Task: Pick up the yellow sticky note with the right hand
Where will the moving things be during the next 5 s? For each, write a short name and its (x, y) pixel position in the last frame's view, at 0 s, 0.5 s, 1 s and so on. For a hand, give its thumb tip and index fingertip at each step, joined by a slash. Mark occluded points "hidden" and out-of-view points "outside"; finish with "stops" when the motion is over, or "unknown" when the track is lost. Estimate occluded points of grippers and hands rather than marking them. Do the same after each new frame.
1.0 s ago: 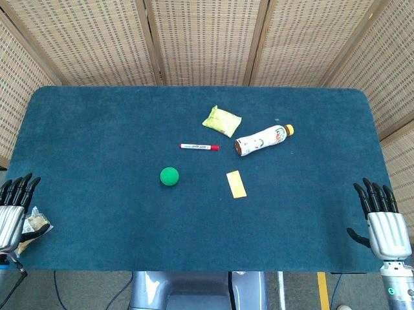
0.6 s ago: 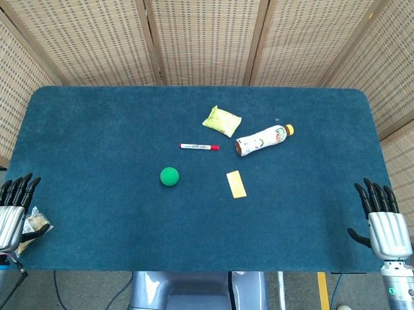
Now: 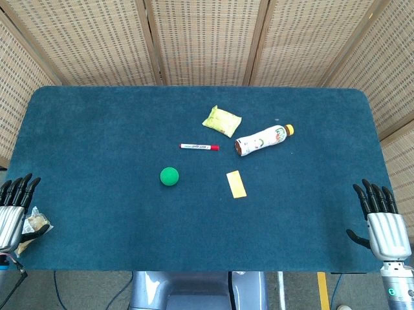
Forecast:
left hand: (49, 225)/(39, 178) (41, 209)/(34, 192) (49, 224)/(38, 177) (47, 223)/(35, 176) (44, 220)/(30, 173) (43, 218)/(29, 172) (45, 218)/(31, 172) (44, 218)/(30, 172) (45, 218)/(31, 172) stops
right hand: (347, 231)/(354, 185) (353, 220)/(362, 213) (345, 229)/(353, 183) (303, 216)/(304, 171) (263, 206)/(261, 163) (241, 201)/(238, 160) (241, 200)/(238, 160) (238, 200)/(237, 161) (238, 188)/(238, 154) (239, 186)/(241, 152) (243, 198)/(241, 159)

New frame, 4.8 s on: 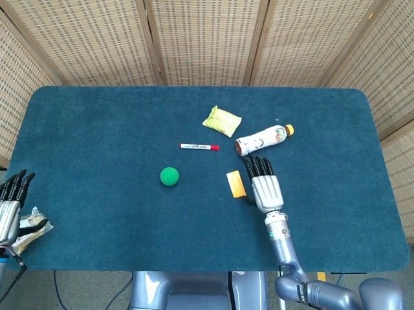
yellow sticky note: (236, 184) (236, 184) (236, 184) (236, 184) (236, 183) (237, 182) (236, 181) (235, 180) (232, 175) (230, 168) (235, 172)
right hand: (244, 197)/(242, 158) (241, 201)/(240, 161) (239, 198)/(239, 160) (239, 196)/(240, 176) (240, 195)/(241, 185) (241, 194)/(242, 188) (240, 191)/(240, 188) (237, 185)/(237, 182) (231, 176)/(230, 173) (227, 167)/(227, 164) (235, 169)/(235, 166)

